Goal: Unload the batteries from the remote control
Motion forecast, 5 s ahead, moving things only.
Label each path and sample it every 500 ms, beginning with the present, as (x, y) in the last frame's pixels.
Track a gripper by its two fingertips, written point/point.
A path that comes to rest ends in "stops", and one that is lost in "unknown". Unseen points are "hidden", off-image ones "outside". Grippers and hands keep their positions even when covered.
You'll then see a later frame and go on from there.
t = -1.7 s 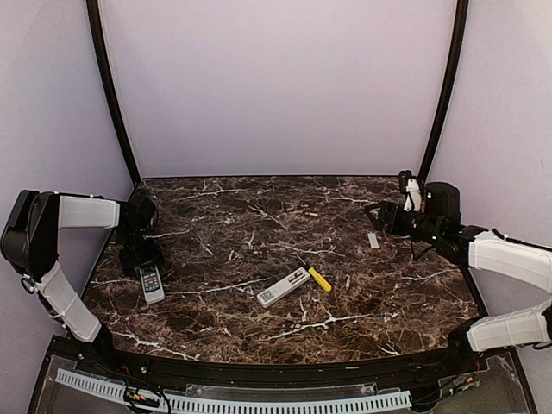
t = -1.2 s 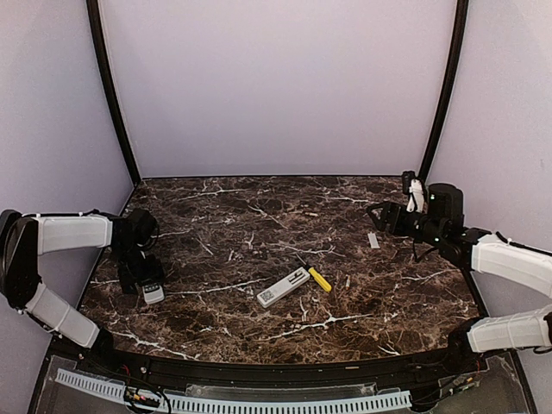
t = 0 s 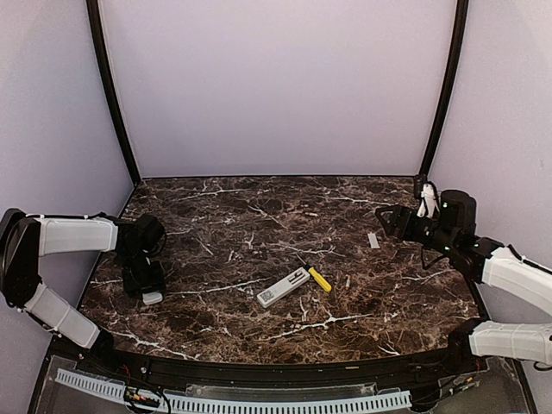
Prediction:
white remote control with display and pink button: (150, 281) (159, 242) (181, 205) (212, 193) (221, 197) (223, 199) (222, 202) (231, 195) (242, 188) (235, 195) (236, 199)
white battery cover: hidden hidden hidden hidden hidden hidden hidden hidden (256, 209) (253, 219) (254, 223)
robot's left gripper: (143, 297)/(162, 292) (147, 271)/(165, 264) (182, 218)/(192, 207) (215, 214)/(222, 200) (224, 219)/(232, 205) (227, 222)/(235, 208) (228, 223)/(236, 209) (224, 226)/(236, 208) (211, 206)/(220, 188) (218, 193)/(220, 182) (218, 187)/(218, 184)
robot's right gripper: (377, 211)/(397, 215) (380, 210)/(400, 214) (368, 201)/(380, 203) (283, 204)/(301, 199) (239, 217)/(256, 208) (226, 220)/(239, 213) (227, 222)/(235, 218) (236, 222)/(241, 221) (256, 205)/(259, 204) (256, 215)/(257, 214) (259, 221)/(259, 221)

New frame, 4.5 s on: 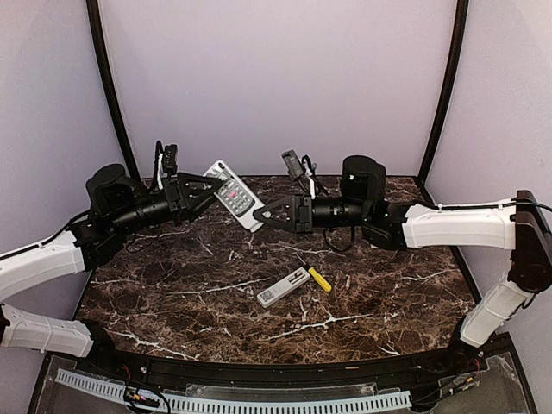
white remote control with display and pink button: (235, 195) (236, 199) (237, 202) (232, 197) (226, 196) (208, 194) (177, 202) (170, 220) stops
white battery cover: (253, 218) (254, 222) (255, 226) (255, 225) (266, 219) (304, 211) (373, 217) (394, 234) (392, 235) stops
robot's left gripper: (218, 193)/(220, 182) (218, 187)/(218, 184) (218, 188)/(218, 185) (212, 184)/(212, 181) (207, 183)/(207, 180) (188, 172)/(189, 170) (162, 190)/(167, 190) (162, 205)/(167, 206) stops
robot's right gripper: (256, 215)/(257, 214) (259, 221)/(259, 221) (260, 222)/(260, 222) (261, 221)/(261, 222) (263, 225)/(263, 226) (306, 198)/(306, 198) (382, 219)/(383, 220) (393, 236)/(394, 237) (391, 235)/(392, 236) (389, 233)/(393, 235) (388, 232)/(395, 236)

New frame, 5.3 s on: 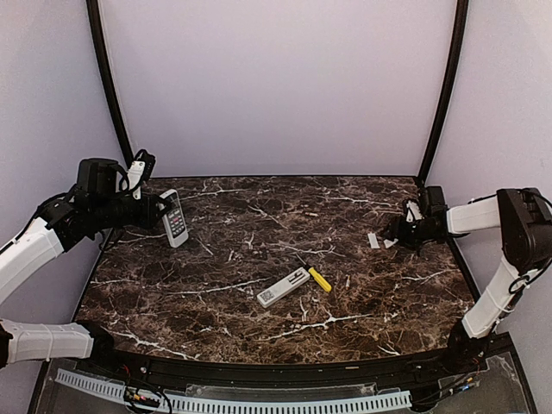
white remote control with display and pink button: (173, 218) (173, 218) (186, 233) (200, 240) (208, 244) (212, 249) (220, 256) (230, 266) (236, 279) stops
robot's left gripper: (165, 204)/(170, 205) (165, 204)/(170, 205) (180, 218)/(185, 220) (202, 227)/(208, 230) (209, 231)/(215, 234) (212, 240)/(218, 243) (222, 247)/(232, 251) (235, 255)/(249, 260) (245, 265)/(261, 270) (248, 269)/(267, 275) (221, 260)/(243, 261)
robot's right gripper: (382, 233)/(395, 240) (375, 234)/(397, 239) (381, 209)/(405, 216) (384, 197)/(407, 206) (384, 201)/(406, 209) (383, 202)/(404, 210) (382, 203)/(404, 212) (382, 204)/(403, 213) (382, 204)/(404, 213) (382, 204)/(404, 213) (370, 220)/(389, 225)

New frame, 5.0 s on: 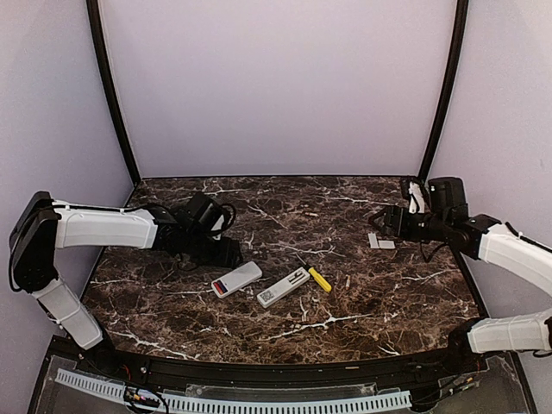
white remote control with display and pink button: (236, 279) (236, 279) (236, 279) (239, 280) (241, 281) (243, 281) (246, 279) stops
yellow-handled screwdriver: (316, 274) (316, 274) (316, 274) (316, 274) (316, 274) (316, 274) (318, 274) (317, 266) (298, 235) (273, 232) (261, 248)
robot's left gripper: (221, 260)/(243, 261) (212, 266)/(232, 264) (213, 273)/(233, 272) (215, 278)/(234, 277) (223, 284)/(241, 283) (237, 296)/(255, 296) (244, 296)/(262, 295) (241, 276)/(260, 275) (215, 209)/(228, 210) (223, 207)/(227, 209) (229, 209)/(228, 208)
robot's right gripper: (370, 220)/(389, 225) (339, 260)/(358, 259) (322, 280)/(339, 277) (315, 285)/(330, 282) (314, 286)/(326, 283) (317, 283)/(326, 281) (319, 281)/(324, 280) (321, 274)/(326, 273) (304, 248)/(307, 247) (285, 247)/(286, 246) (274, 262)/(275, 261)

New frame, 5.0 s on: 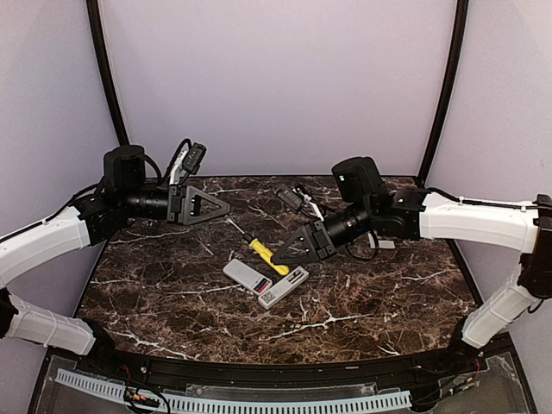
yellow-handled screwdriver: (260, 249) (259, 248) (258, 247) (259, 243) (255, 216) (254, 207) (254, 208) (256, 208) (276, 211) (295, 237) (296, 263)
robot's left gripper: (229, 210)/(228, 209) (230, 215)/(229, 214) (230, 217)/(230, 216) (229, 213)/(229, 213) (216, 188)/(216, 187) (215, 186)/(215, 186) (215, 188)/(215, 188) (215, 188)/(214, 187) (218, 222)/(225, 216) (224, 271)/(240, 261) (226, 285)/(244, 275)
robot's right gripper: (274, 262)/(274, 261) (271, 261)/(271, 260) (270, 260)/(271, 259) (269, 254)/(272, 250) (271, 229)/(278, 227) (257, 214)/(261, 214) (251, 211)/(254, 211) (252, 210)/(253, 210) (277, 209)/(281, 209) (302, 239)/(306, 239) (298, 264)/(302, 264)

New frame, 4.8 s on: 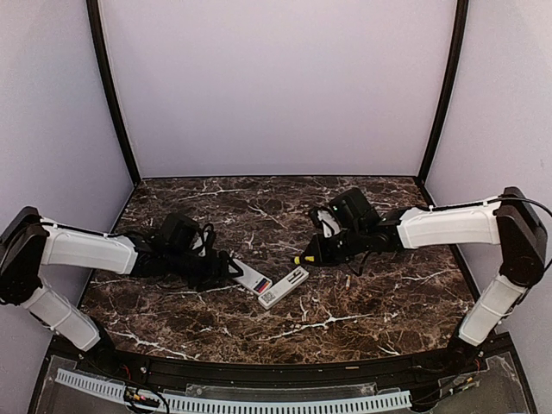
yellow-handled screwdriver: (300, 260) (287, 269) (282, 274) (279, 276) (275, 280) stops
robot's left gripper: (225, 283)/(242, 273) (228, 287)/(246, 277) (231, 284)/(249, 275) (232, 283)/(249, 275) (232, 285)/(244, 280) (232, 286)/(241, 282) (234, 286)/(240, 283) (235, 284)/(241, 282) stops
robot's right gripper: (301, 260)/(305, 260) (290, 269)/(294, 269) (286, 275)/(290, 274) (280, 276)/(284, 276) (278, 281)/(282, 280) (278, 277)/(283, 276) (279, 282)/(284, 280) (278, 282)/(283, 281) (277, 283)/(282, 281) (279, 282)/(284, 282) (271, 276)/(276, 277)

